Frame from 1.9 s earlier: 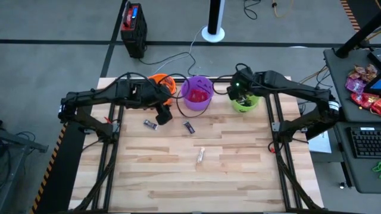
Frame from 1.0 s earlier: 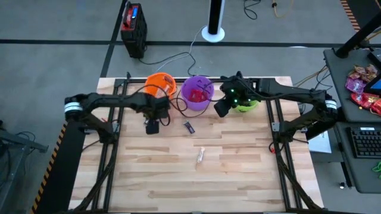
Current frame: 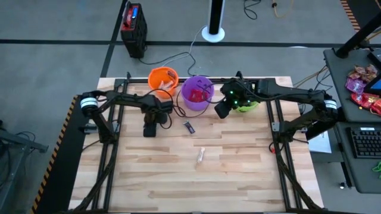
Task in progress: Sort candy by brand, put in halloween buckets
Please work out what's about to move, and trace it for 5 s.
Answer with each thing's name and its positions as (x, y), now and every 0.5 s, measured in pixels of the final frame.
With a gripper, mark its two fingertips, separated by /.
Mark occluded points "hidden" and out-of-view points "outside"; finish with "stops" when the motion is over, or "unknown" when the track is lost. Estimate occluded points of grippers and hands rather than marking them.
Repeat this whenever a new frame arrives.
dark chocolate bar with silver lettering: hidden (163, 124) (184, 89) (192, 87) (193, 88) (193, 88) (193, 88) (193, 87) stops
robot's left gripper: (150, 128)/(150, 129) (160, 129)/(160, 129) (185, 88)/(186, 88) (193, 89)/(193, 89) (194, 89)/(194, 89) (193, 89)/(194, 92) (193, 91)/(193, 92) (192, 88)/(193, 89) (193, 87)/(193, 87) (193, 91)/(193, 91) (192, 87)/(192, 90)
robot's right gripper: (218, 108)/(221, 105) (214, 108)/(216, 106) (189, 90)/(191, 85) (189, 86)/(191, 81) (191, 85)/(192, 82) (192, 83)/(192, 83) (195, 82)/(195, 82) (200, 81)/(200, 80) (191, 86)/(195, 80) (192, 83)/(194, 80) (195, 80)/(195, 80)

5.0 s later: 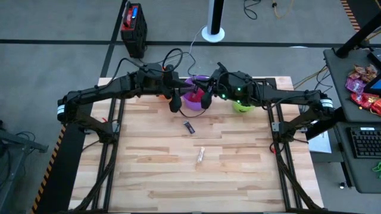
dark chocolate bar with silver lettering: (195, 85) (222, 94) (244, 101) (244, 102) (244, 102) (244, 102) (244, 102) (244, 102) hidden hidden hidden
robot's left gripper: (192, 87)/(192, 90) (187, 89)/(188, 94) (183, 93)/(184, 98) (187, 123)/(186, 127) (188, 125)/(186, 129) (190, 126)/(188, 129) (189, 129)/(188, 130) (190, 131)/(190, 131) (189, 130)/(189, 131) (189, 132)/(186, 138) (187, 134)/(186, 135)
robot's right gripper: (195, 80)/(195, 80) (244, 87)/(245, 87) (243, 88)/(247, 86) (231, 92)/(238, 89) (229, 96)/(235, 93) (229, 96)/(235, 93) (229, 96)/(235, 93) (229, 96)/(235, 93) (224, 98)/(229, 94) stops

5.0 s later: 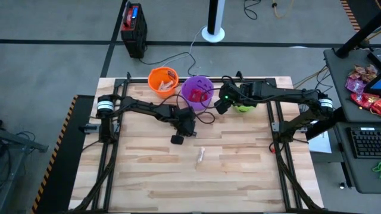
dark wrapped chocolate bar: (189, 133) (190, 135) (192, 136) (196, 136) (198, 135) (200, 133) hidden (245, 98) stops
robot's left gripper: (187, 134)/(186, 135) (188, 138)/(188, 139) (189, 141)/(189, 141) (193, 137)/(193, 137) (196, 137)/(196, 137) (198, 134)/(197, 135) (187, 133)/(187, 137) (187, 134)/(187, 137) (183, 147)/(186, 151) (201, 152)/(204, 156) (203, 150)/(205, 154)
robot's right gripper: (223, 99)/(228, 96) (223, 99)/(228, 95) (220, 115)/(223, 110) (207, 134)/(208, 128) (204, 136)/(204, 131) (204, 133)/(204, 132) (229, 111)/(229, 111) (249, 95)/(251, 94) (244, 96)/(251, 93) (236, 96)/(243, 91) (237, 99)/(245, 93)

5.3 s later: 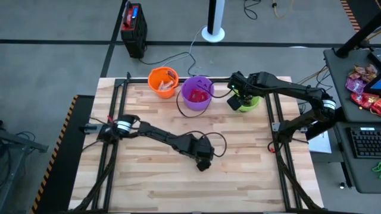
pale candy roll: hidden hidden hidden (166, 74) (166, 78) (167, 82) (167, 85) stops
robot's left gripper: (199, 151)/(202, 156) (201, 156)/(201, 157) (189, 133)/(189, 133) (166, 79)/(166, 79) (160, 76)/(161, 77) (162, 79)/(163, 82) (151, 108)/(151, 112) (141, 94)/(143, 96) (148, 108)/(149, 111) (150, 111)/(150, 114) (151, 112)/(152, 115)
robot's right gripper: (237, 99)/(245, 93) (237, 99)/(244, 93) (236, 98)/(244, 93) (234, 99)/(242, 95) (232, 102)/(240, 97) (215, 103)/(222, 96) (204, 123)/(207, 113) (208, 123)/(209, 112) (230, 118)/(231, 107) (245, 121)/(245, 111) (240, 133)/(239, 124)

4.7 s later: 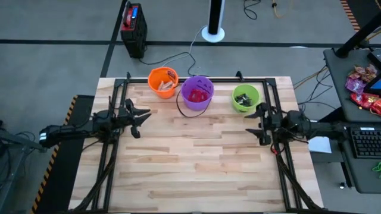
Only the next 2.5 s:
robot's right gripper: (243, 129)/(242, 118) (239, 134)/(238, 125) stops

